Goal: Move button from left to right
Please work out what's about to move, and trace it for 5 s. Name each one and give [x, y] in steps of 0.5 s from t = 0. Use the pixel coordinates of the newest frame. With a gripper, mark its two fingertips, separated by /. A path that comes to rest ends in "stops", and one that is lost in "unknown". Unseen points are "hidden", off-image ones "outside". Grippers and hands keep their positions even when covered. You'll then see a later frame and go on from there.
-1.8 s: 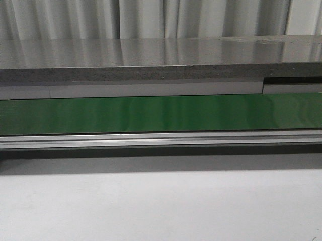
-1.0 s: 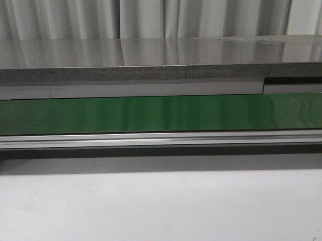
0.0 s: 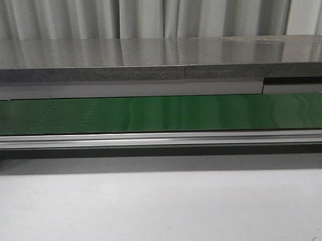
black push button with yellow cap: hidden hidden hidden [3, 105] [15, 107] [29, 109] [49, 108] [72, 108] [96, 107] [120, 107] [143, 106]

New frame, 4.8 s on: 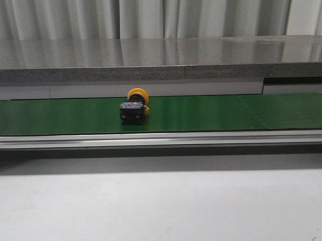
black push button with yellow cap: [134, 106] [157, 106] [180, 106] [205, 105] [229, 104] [253, 104] [275, 103] [288, 99] [303, 83] hidden hidden
robot's right gripper: outside outside outside outside [296, 43]/outside [272, 71]/[311, 72] [269, 98]/[305, 95] [275, 110]/[299, 109] [308, 76]/outside outside outside

